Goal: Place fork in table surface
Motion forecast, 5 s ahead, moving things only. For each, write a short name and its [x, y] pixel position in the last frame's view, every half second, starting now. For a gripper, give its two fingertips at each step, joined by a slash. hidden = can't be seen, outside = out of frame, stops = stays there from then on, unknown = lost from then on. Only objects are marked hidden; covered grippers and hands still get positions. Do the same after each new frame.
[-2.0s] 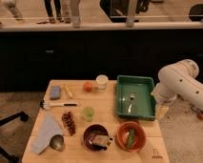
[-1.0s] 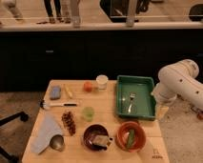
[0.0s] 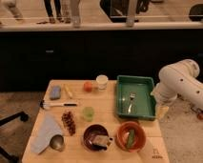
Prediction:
robot's right gripper: [157, 118]/[151, 95] [155, 118]/[141, 97] [151, 117]/[132, 101] [151, 117]/[131, 101] [148, 112]/[129, 98] [146, 105]/[125, 97] [146, 104]/[124, 100] [146, 103]/[124, 100] [146, 103]/[125, 100] [145, 97]/[124, 94] [143, 95]/[124, 94]

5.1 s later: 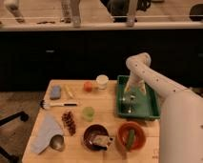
robot's right gripper: [143, 95]/[124, 94] [143, 96]/[125, 95] [144, 96]/[126, 96] [142, 95]/[124, 96] [141, 95]/[123, 96] [142, 95]/[124, 95] [142, 96]/[125, 95] [142, 96]/[125, 95] [137, 96]/[129, 96] [134, 96]/[133, 96] [134, 94]/[133, 94]

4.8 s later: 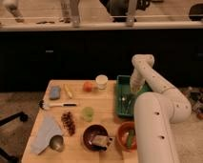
metal fork: [130, 102] [129, 101] [129, 100] [129, 100] [128, 99] [127, 99] [126, 100] [126, 100] [124, 101] [120, 102] [117, 102]
robot's right gripper: [134, 95]/[133, 95] [134, 93]/[133, 93] [134, 91]/[133, 91] [134, 89]/[133, 89] [133, 88]/[132, 88] [132, 88]/[131, 88] [130, 89]/[129, 89] [130, 89]/[129, 89] [127, 91]/[126, 91] [122, 92]/[121, 92] [119, 90]/[118, 90]

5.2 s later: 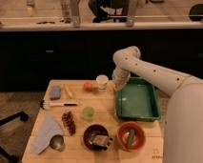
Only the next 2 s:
metal fork: [115, 102] [112, 106] [112, 106] [110, 108] [107, 110]
robot's right gripper: [117, 90]/[116, 91] [112, 94]/[111, 94] [113, 94]/[112, 95] [113, 94]/[112, 95] [110, 96]/[108, 96]

